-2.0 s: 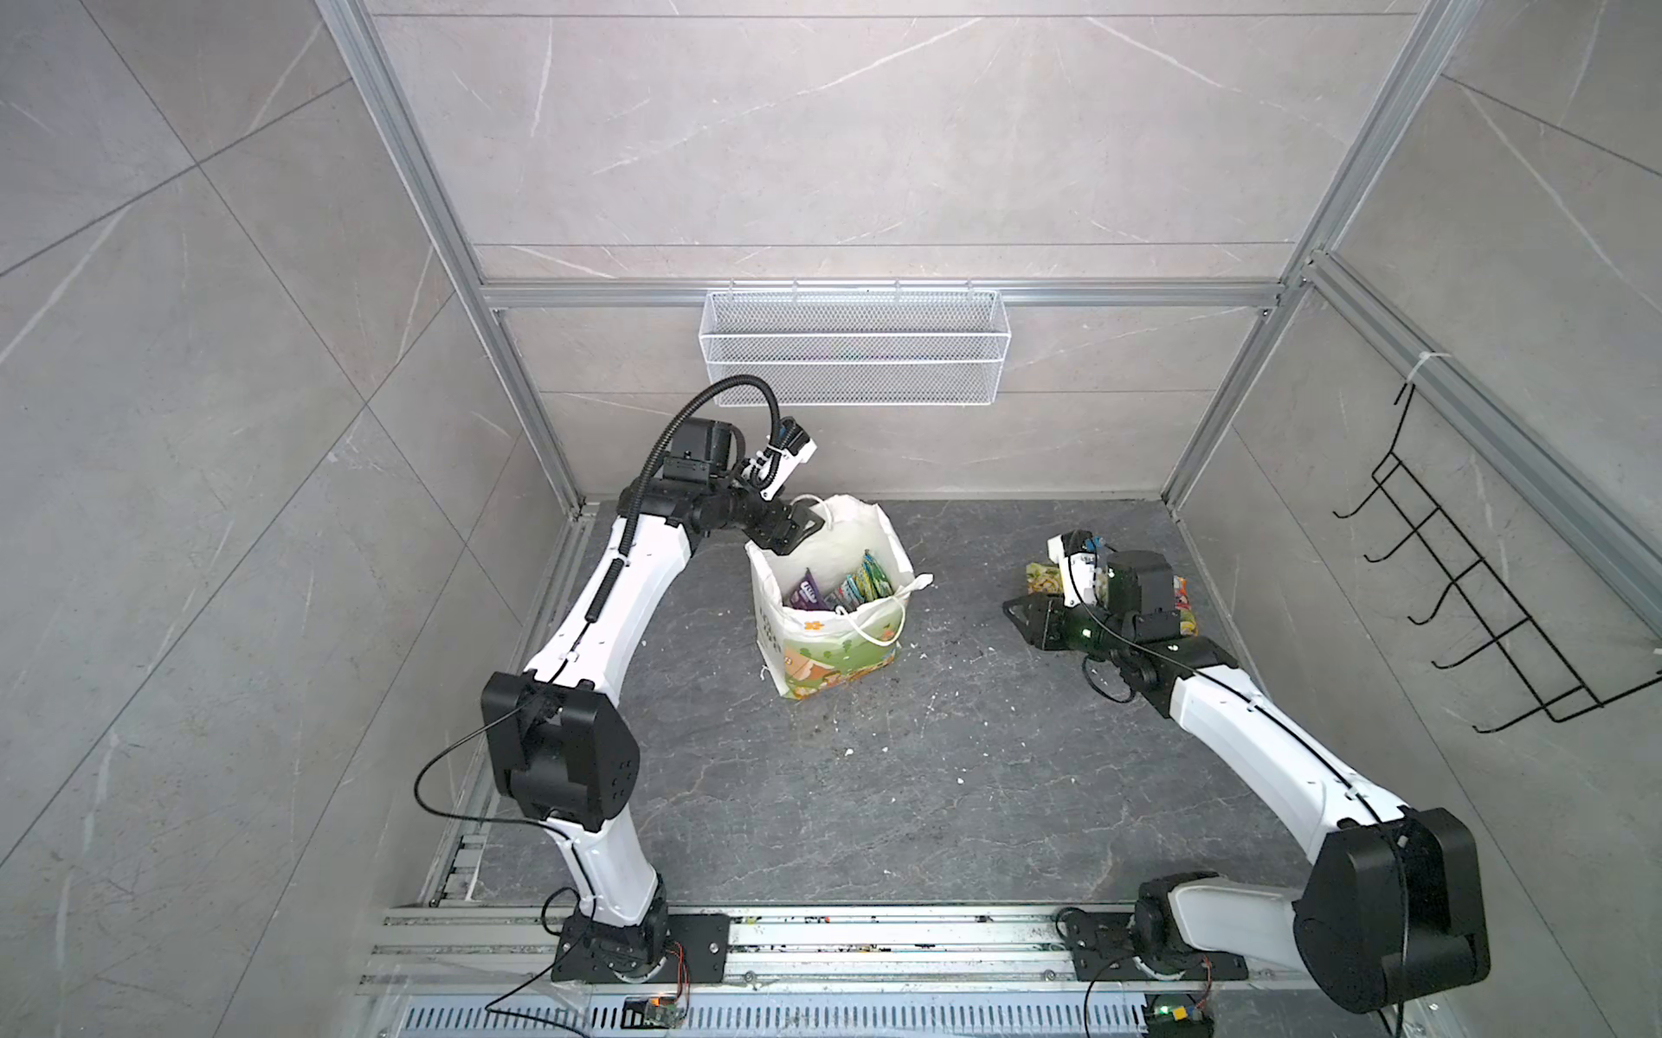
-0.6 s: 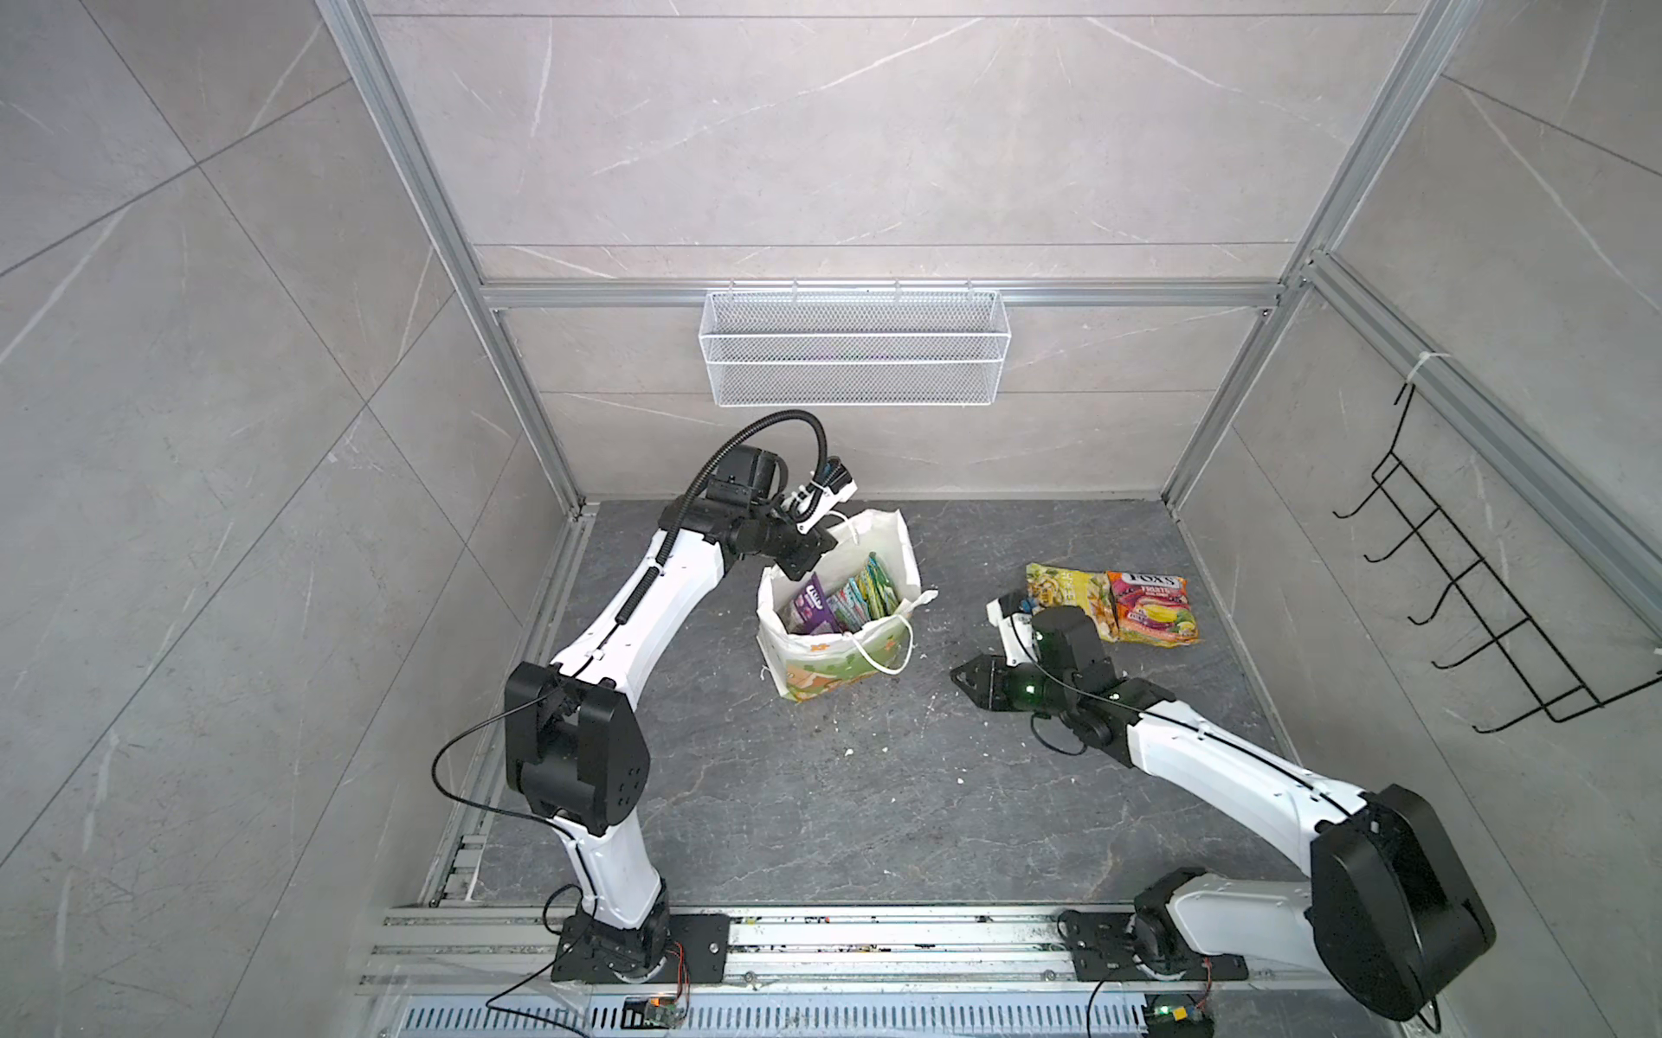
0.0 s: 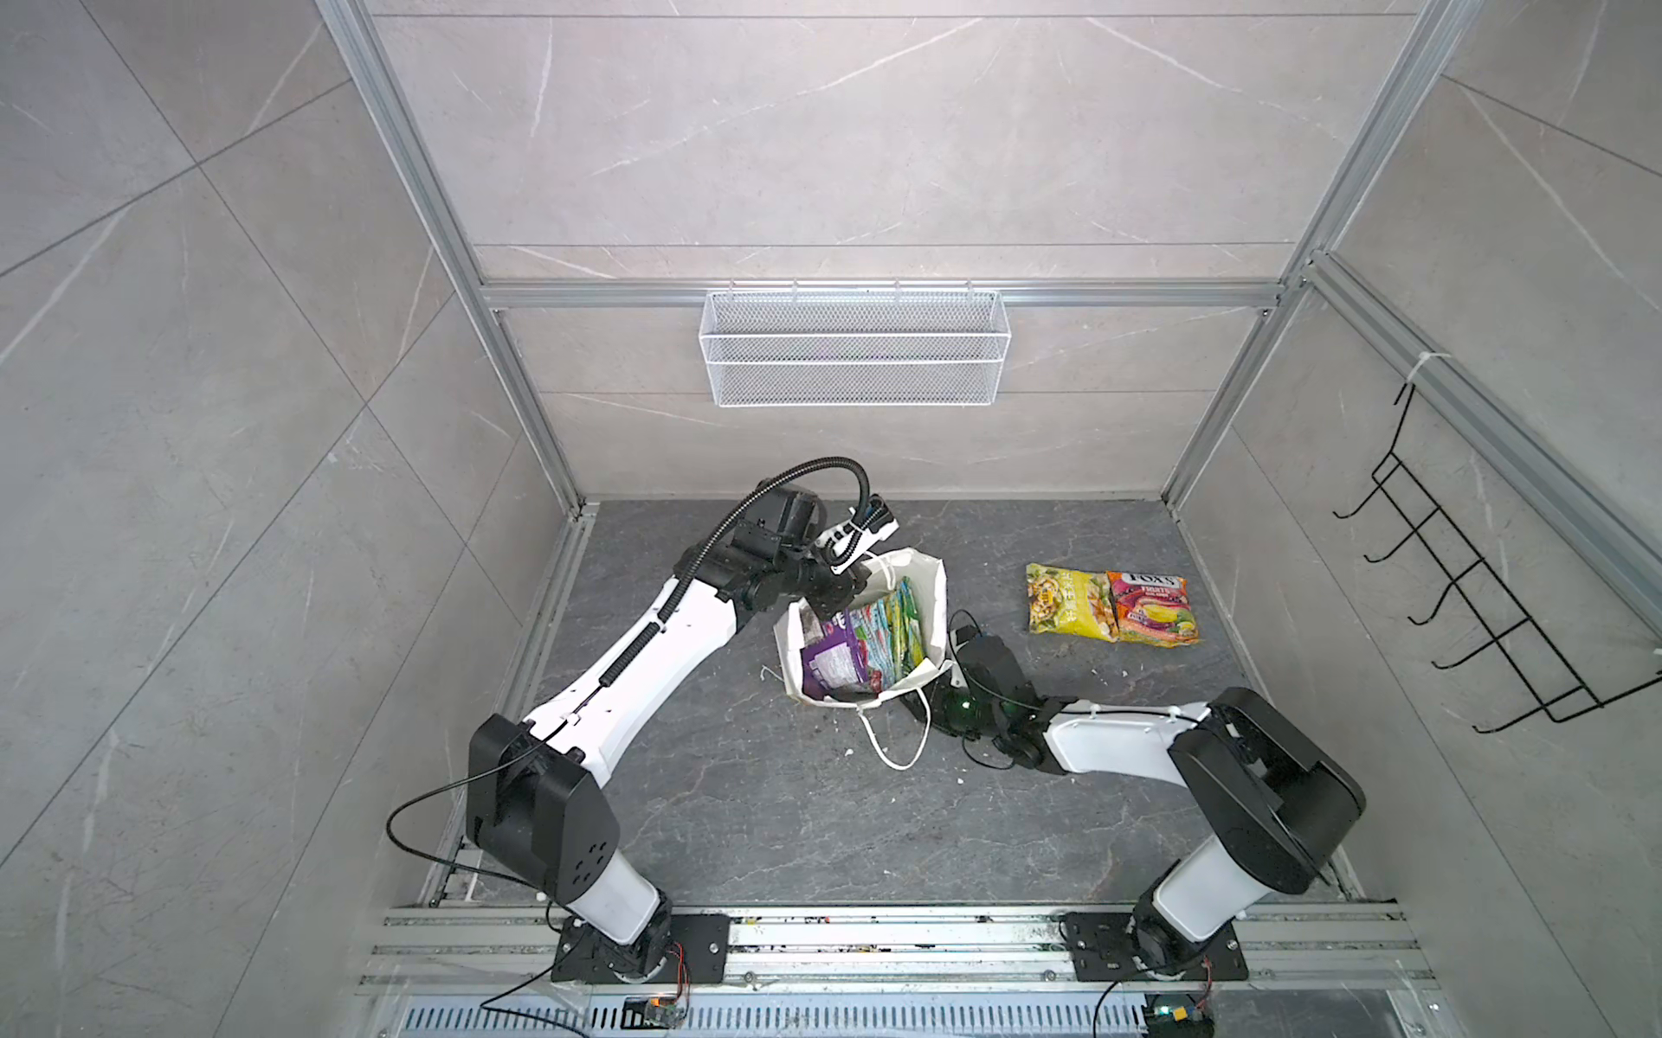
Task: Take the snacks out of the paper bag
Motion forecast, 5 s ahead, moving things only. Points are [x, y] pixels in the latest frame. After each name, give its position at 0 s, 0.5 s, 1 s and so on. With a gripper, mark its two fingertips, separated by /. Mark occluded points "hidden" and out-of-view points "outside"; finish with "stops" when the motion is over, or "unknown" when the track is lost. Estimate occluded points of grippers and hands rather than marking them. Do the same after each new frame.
left gripper: [865, 579]/[854, 589] [854, 586]/[844, 597] [849, 592]/[839, 602] [847, 610]/[836, 620] [854, 614]/[844, 624] [864, 616]/[854, 626] stops
right gripper: [922, 688]/[930, 703] [904, 672]/[909, 688] [896, 651]/[891, 672] [930, 638]/[935, 657] [879, 654]/[886, 672] [875, 654]/[881, 672] [866, 657]/[870, 676] [850, 665]/[852, 686] stops

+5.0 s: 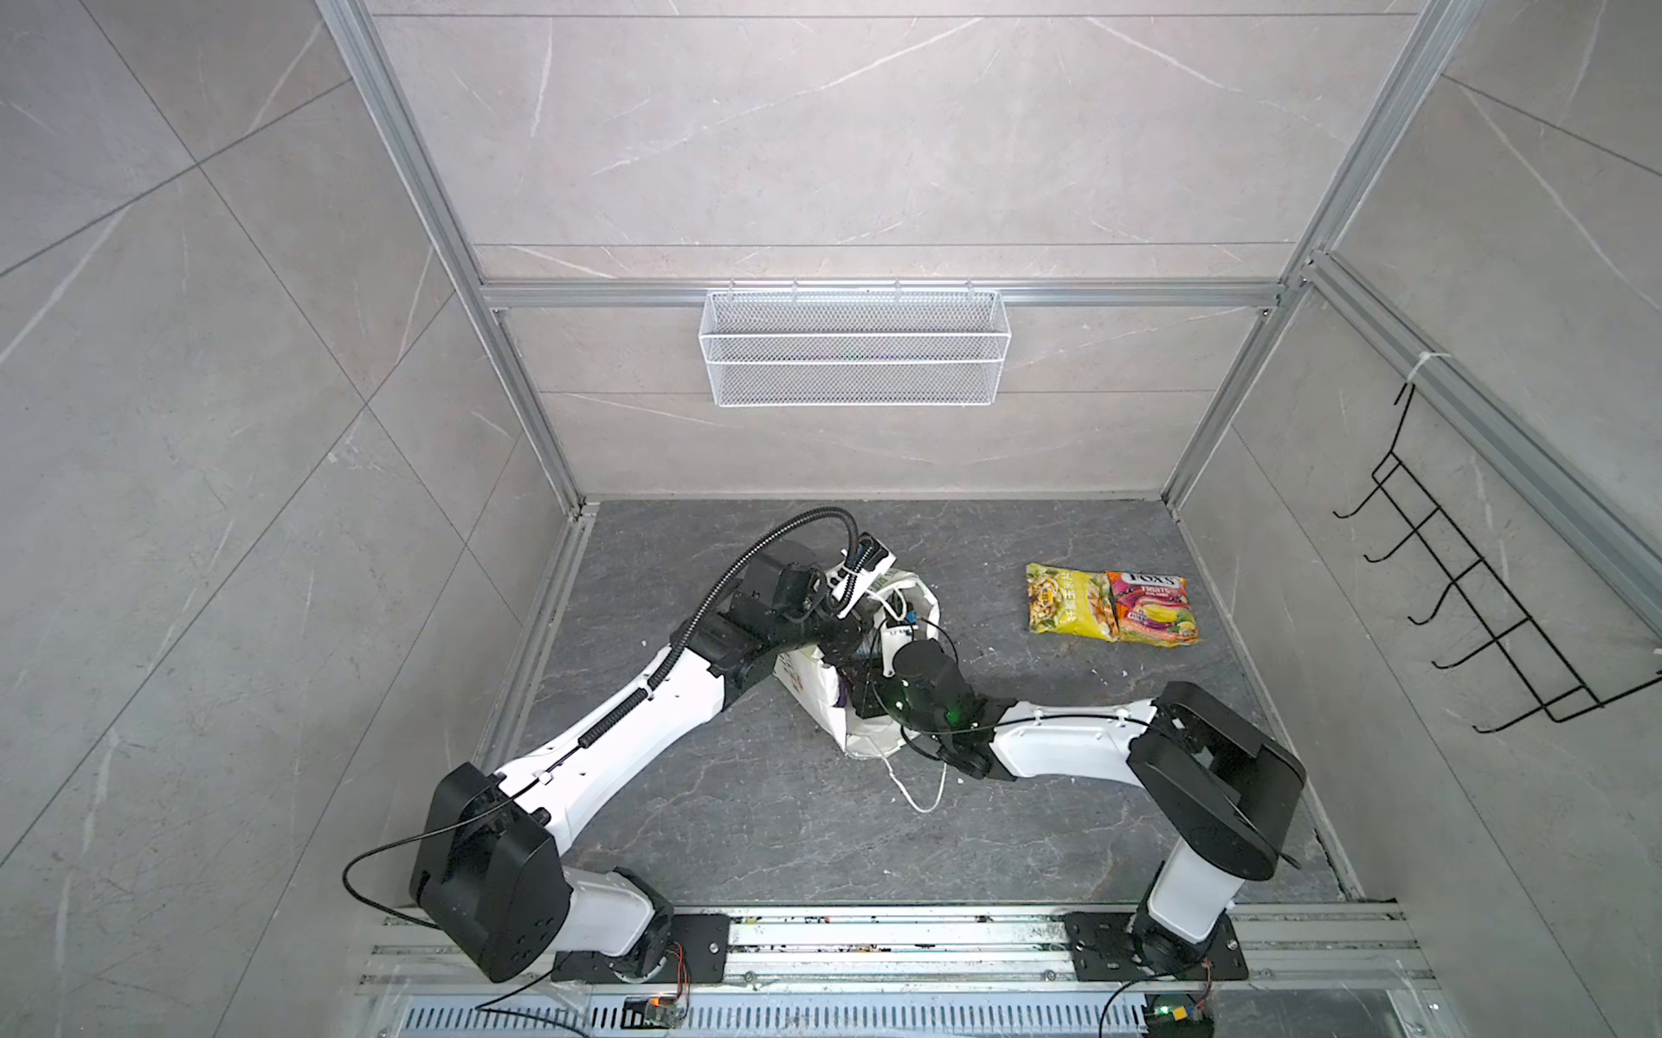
purple snack packet: hidden hidden [852, 677] [859, 674] [880, 659] [958, 636] [1038, 608] [984, 574] [974, 573] [992, 594] [997, 594]
right gripper: [839, 664]/[841, 688] [835, 662]/[838, 684] [847, 663]/[850, 679] [861, 663]/[864, 676] [878, 649]/[880, 659] [949, 633]/[953, 642] [1028, 612]/[1033, 620] [983, 573]/[991, 579] [969, 571]/[979, 573] [979, 579]/[989, 579] [966, 571]/[976, 571]

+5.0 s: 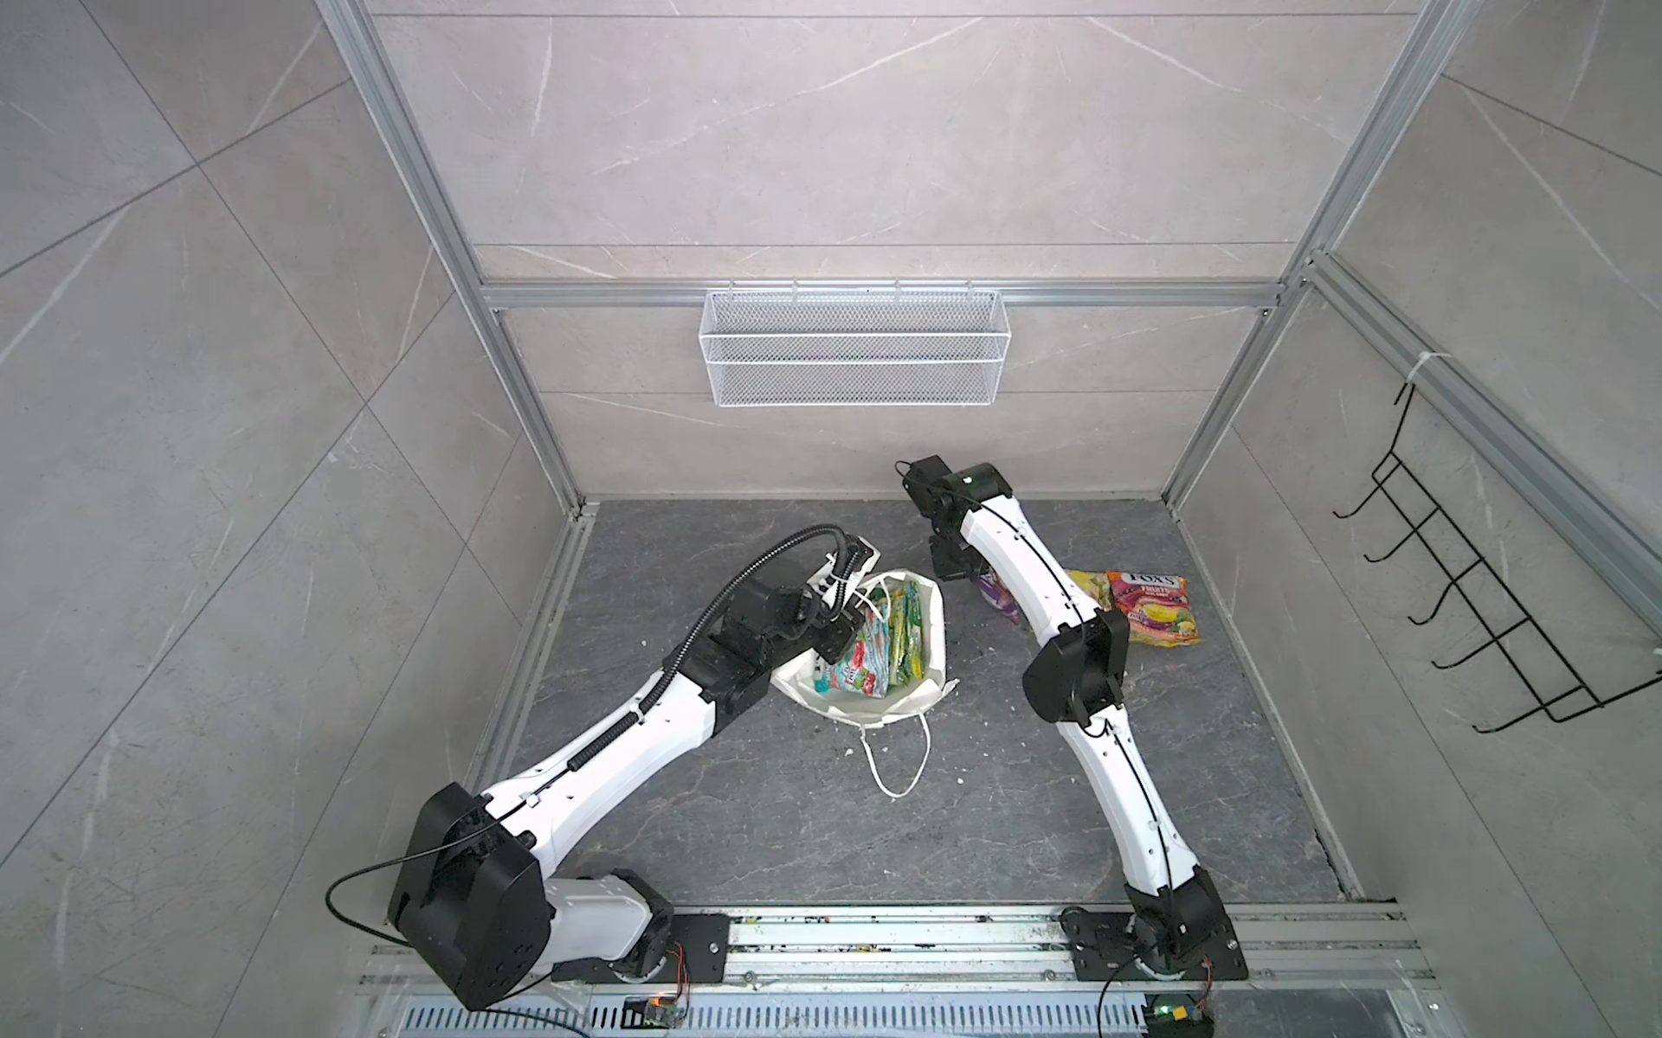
right gripper: [966, 571]/[976, 571] [950, 589]/[961, 586] [953, 597]/[966, 592] [950, 605]/[971, 597] [950, 602]/[976, 594] [940, 576]/[971, 579] [971, 602]/[995, 607] [966, 612]/[992, 618] [969, 599]/[995, 605] [957, 679]/[963, 692] [935, 694]/[937, 712]

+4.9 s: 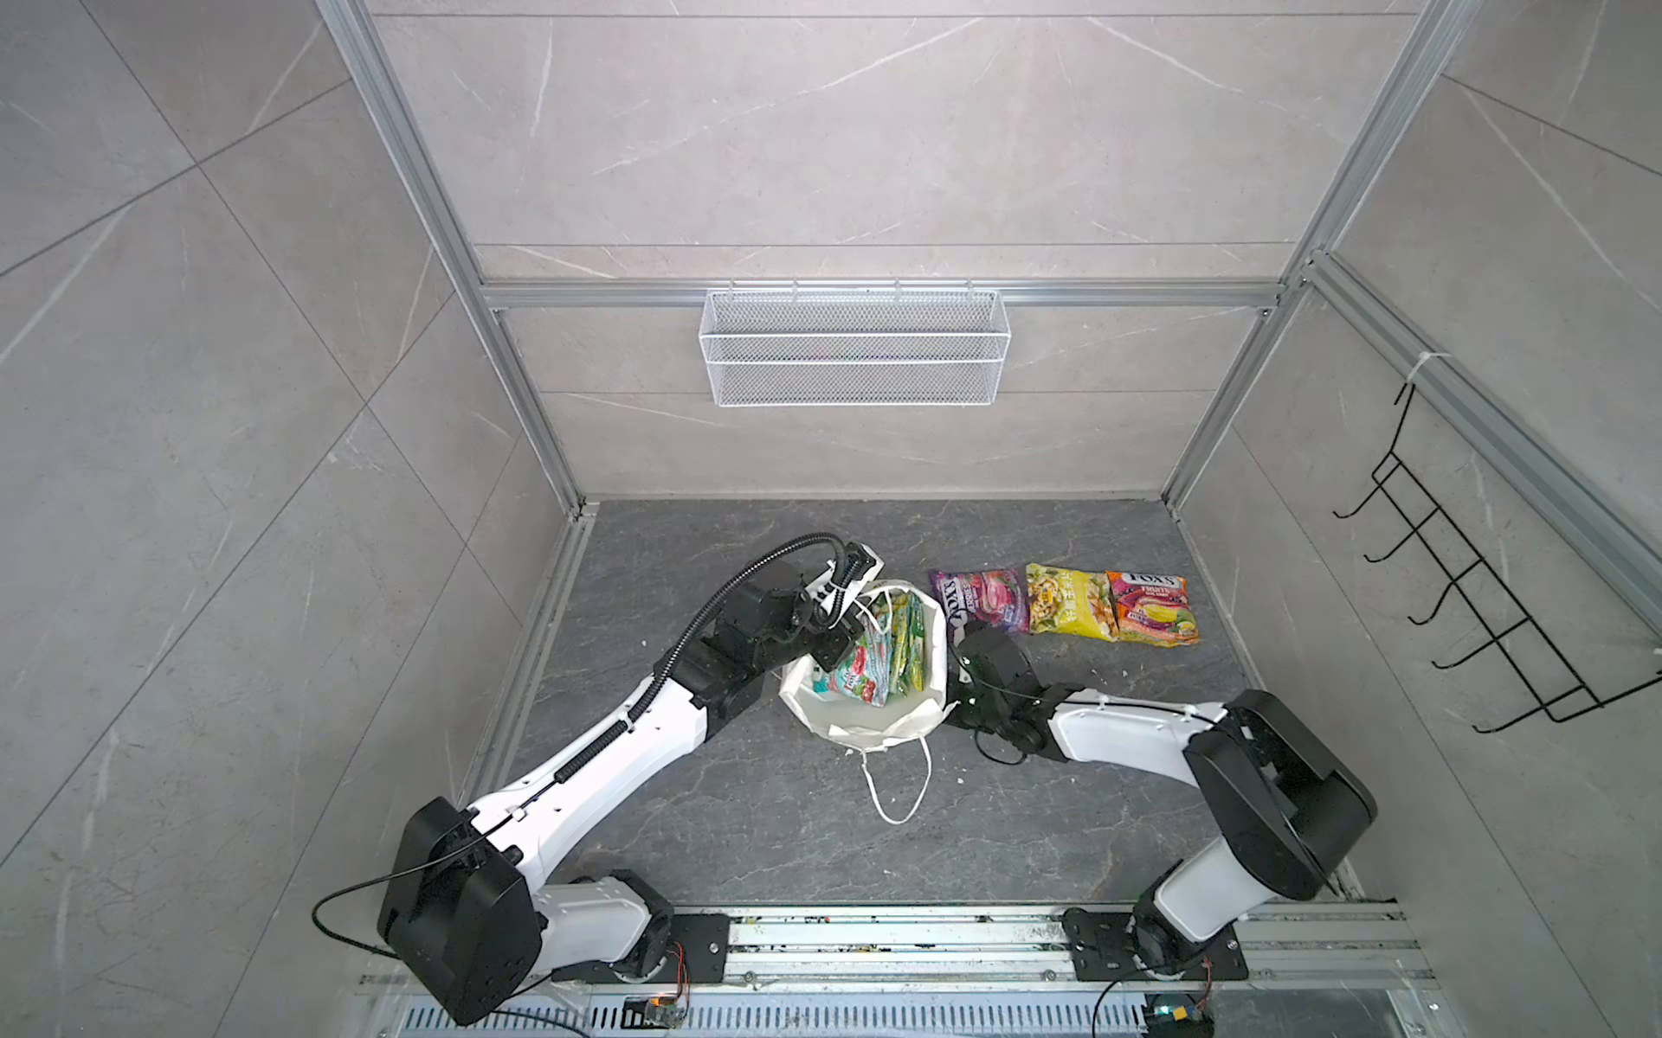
right gripper: [940, 698]/[943, 716] [914, 676]/[917, 695] [899, 658]/[899, 676] [923, 631]/[925, 655] [907, 657]/[918, 680] [853, 689]/[868, 711] [829, 675]/[840, 700] [844, 667]/[851, 692] [863, 664]/[868, 690] [865, 667]/[875, 693] [851, 683]/[864, 706]

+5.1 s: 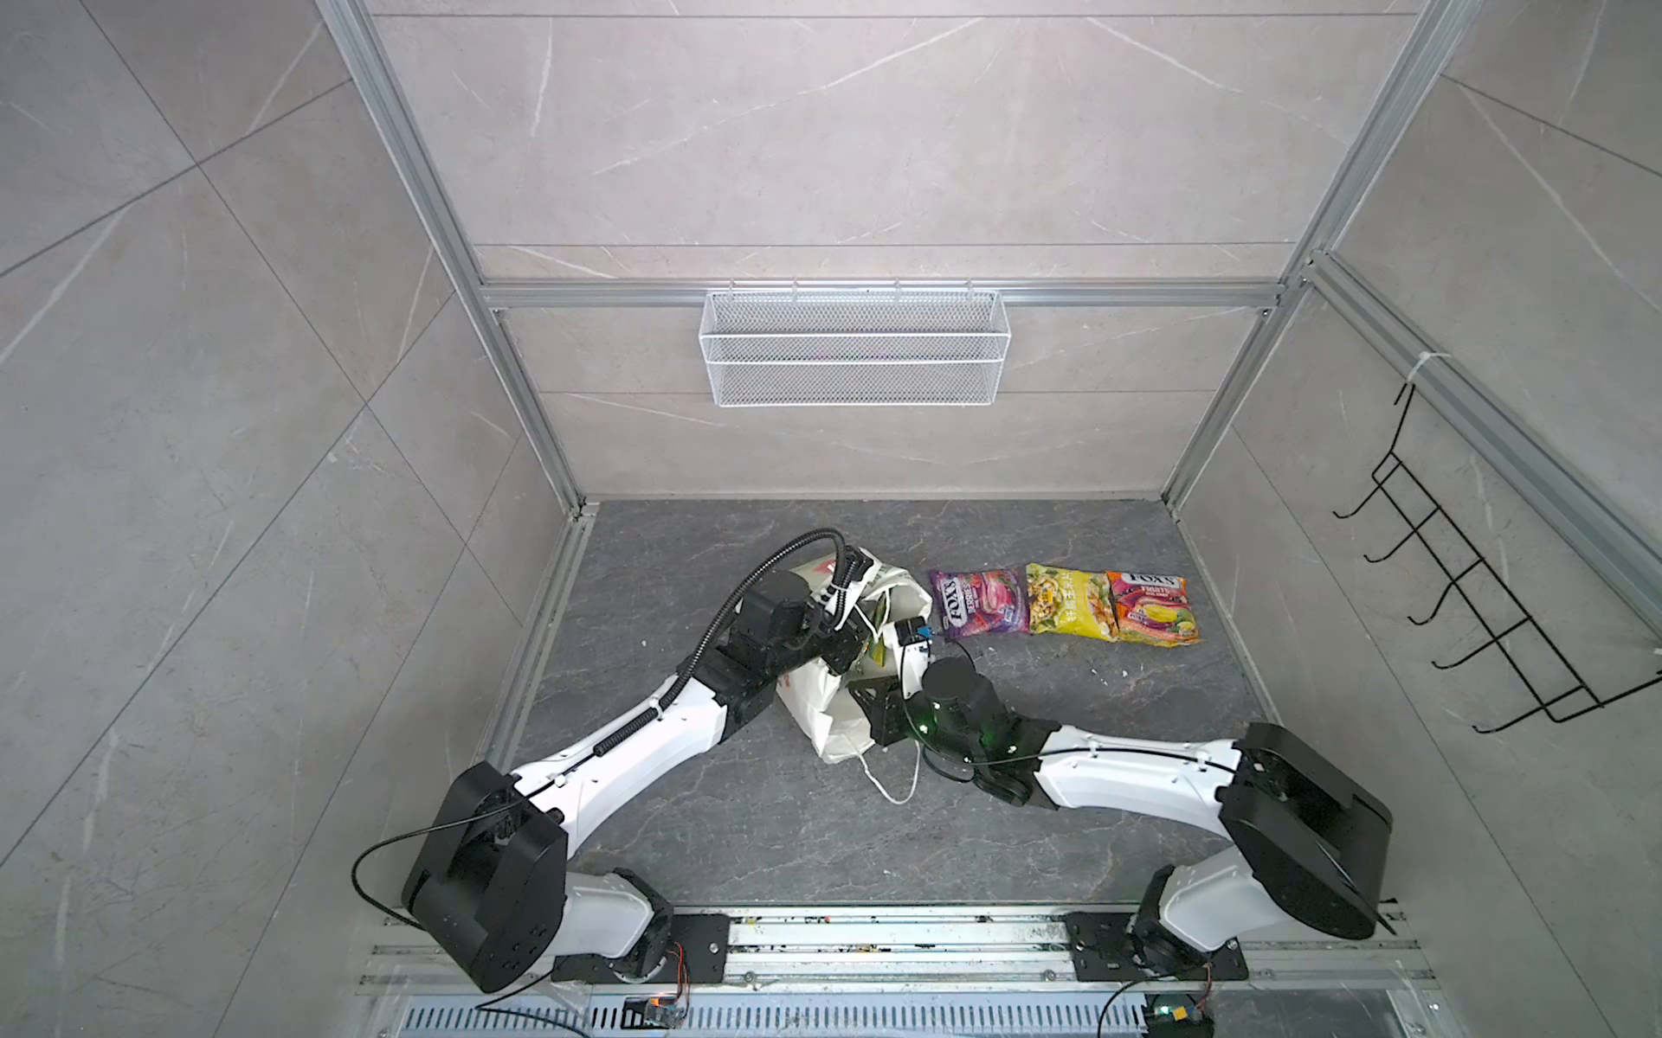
right gripper: [849, 685]/[862, 708] [839, 671]/[848, 694] [831, 660]/[839, 684] [826, 653]/[834, 676] [823, 650]/[831, 674] [827, 650]/[835, 673] [826, 649]/[834, 672] [820, 649]/[828, 673] [833, 651]/[841, 675] [824, 648]/[832, 669] [815, 646]/[820, 664]

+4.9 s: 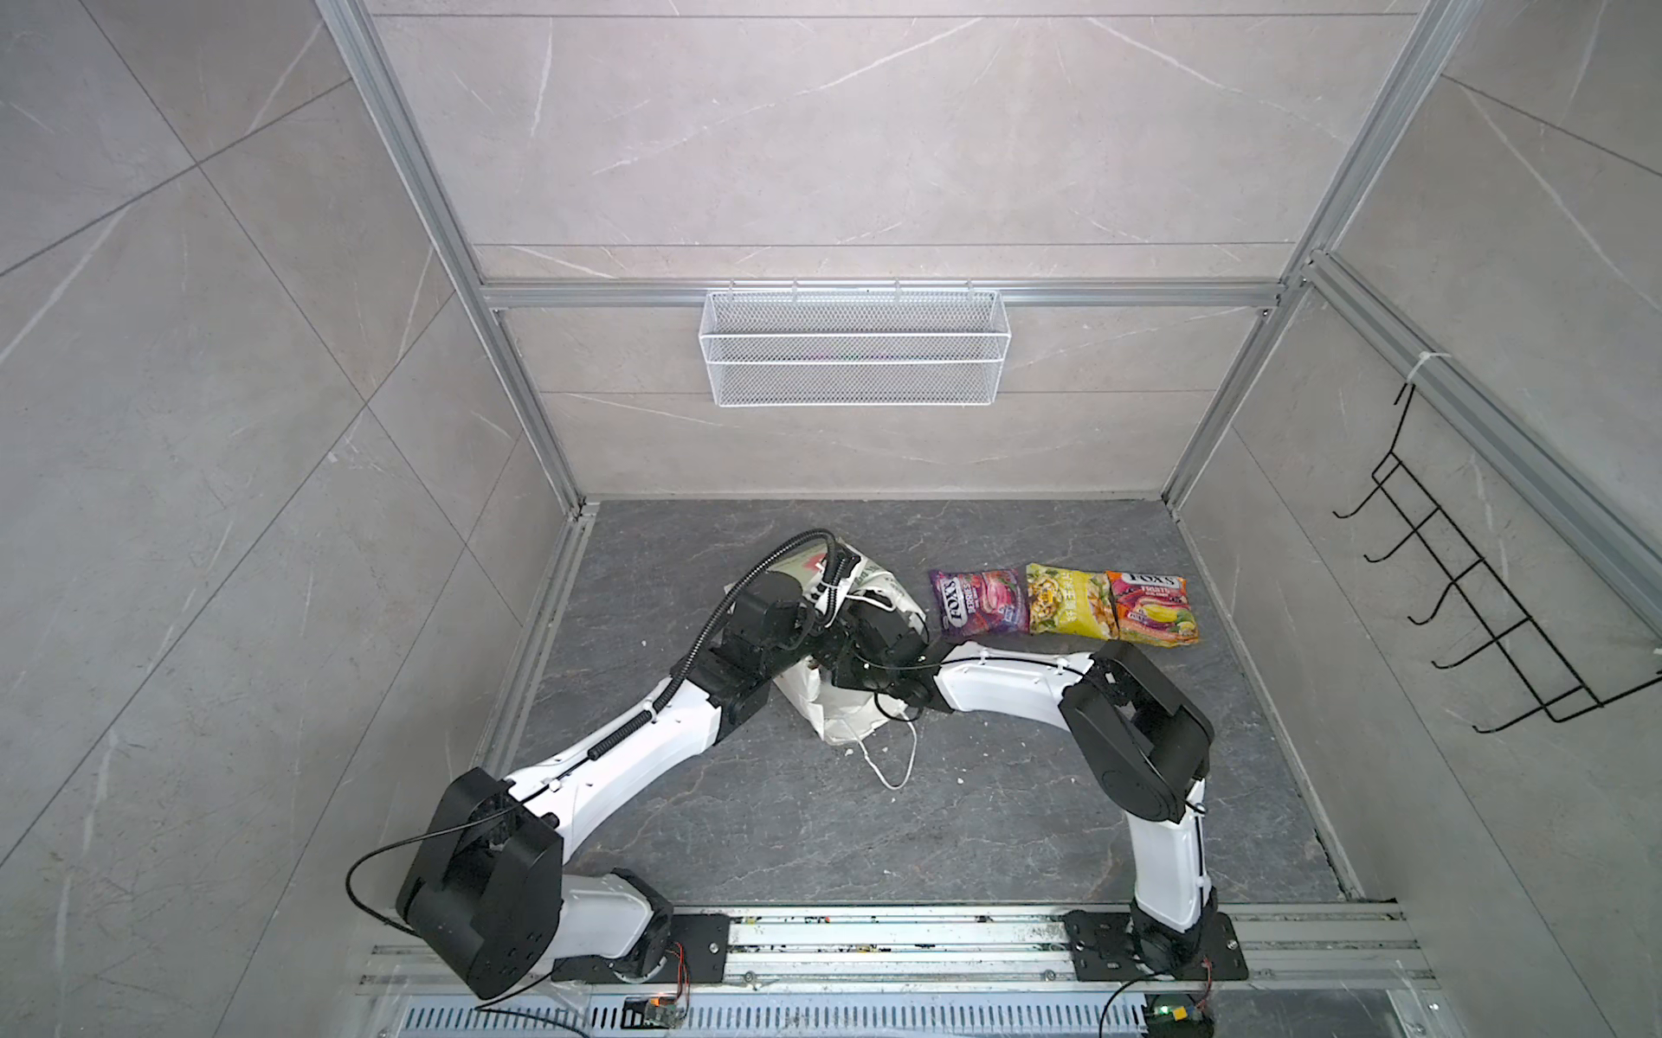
right gripper: [815, 646]/[821, 664] [814, 648]/[819, 664] [811, 650]/[816, 663] [820, 653]/[825, 663] [841, 658]/[846, 669] [869, 673]/[874, 684] [885, 692]/[890, 703] [887, 694]/[893, 706] [886, 682]/[893, 699] stops

